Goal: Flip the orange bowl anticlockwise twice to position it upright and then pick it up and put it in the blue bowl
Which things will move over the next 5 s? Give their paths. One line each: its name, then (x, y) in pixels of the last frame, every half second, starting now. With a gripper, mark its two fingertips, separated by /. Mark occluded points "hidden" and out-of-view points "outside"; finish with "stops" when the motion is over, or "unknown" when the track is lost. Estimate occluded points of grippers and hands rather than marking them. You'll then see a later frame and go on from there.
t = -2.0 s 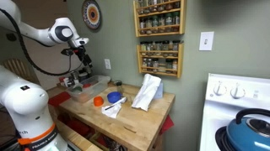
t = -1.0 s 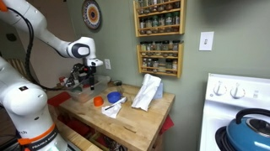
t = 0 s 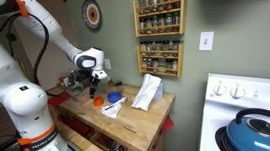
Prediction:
gripper: (92, 98)/(95, 92) (96, 101)/(100, 94) (95, 103)/(100, 96) (94, 105)/(100, 97) (95, 106)/(101, 98) (94, 106)/(100, 99) (94, 105)/(99, 99) (94, 105)/(99, 100) (93, 105)/(99, 101) (95, 104)/(101, 100) (97, 103)/(103, 100)

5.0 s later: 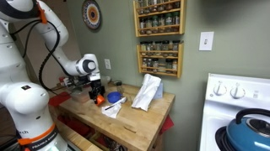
orange bowl: (100, 100) (101, 101) (103, 103) (105, 105) (105, 105) (106, 105) (106, 105) (106, 105) (106, 105) (104, 106) (101, 104)
gripper: (97, 103)/(103, 100) (99, 105)/(104, 101) (100, 105)/(105, 100) (99, 106)/(106, 101) (101, 104)/(108, 99) (102, 106)/(109, 101) (102, 106)/(109, 100) (102, 107)/(108, 100) (102, 109)/(109, 102) (100, 110)/(106, 104) (97, 106)/(103, 102)

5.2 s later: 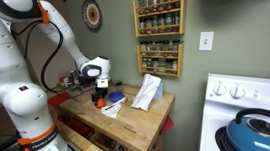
gripper: (96, 105)/(102, 101) (97, 104)/(103, 100) (96, 103)/(102, 100) (98, 104)/(103, 101) (101, 104)/(106, 101) (101, 105)/(107, 102) (101, 104)/(108, 101) (100, 101)/(107, 98) (97, 101)/(105, 97) (95, 104)/(106, 100) (92, 104)/(103, 101)

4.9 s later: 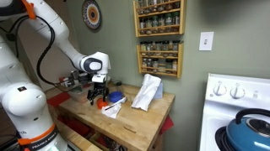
orange bowl: (103, 103) (102, 103) (100, 103) (98, 104) (97, 103) (97, 102) (99, 98) (108, 89) (114, 91) (115, 93) (115, 95)
gripper: (93, 105)/(104, 102) (90, 104)/(102, 101) (90, 105)/(98, 103) (92, 105)/(94, 105) (89, 106)/(96, 104) (92, 105)/(93, 104) (94, 100)/(94, 100) (105, 93)/(105, 92) (113, 93)/(113, 93) (113, 97)/(113, 96) (112, 98)/(115, 94)

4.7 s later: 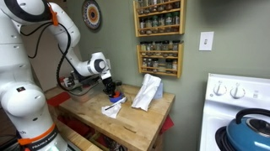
orange bowl: (115, 95) (115, 95) (115, 96) (114, 95) (112, 94) (107, 91) (100, 86) (93, 81) (91, 79) (94, 81) (95, 82)
blue bowl: (116, 97) (116, 97) (117, 97) (117, 97) (113, 95) (108, 92) (101, 87) (94, 82) (91, 80) (94, 82) (95, 83)
gripper: (113, 97)/(115, 95) (111, 98)/(115, 95) (111, 99)/(113, 97) (108, 100)/(113, 96) (108, 100)/(109, 99) (105, 95)/(106, 94) (98, 81)/(98, 81) (92, 78)/(92, 78) (93, 82)/(93, 81) (95, 83)/(95, 83) (96, 85)/(96, 84)

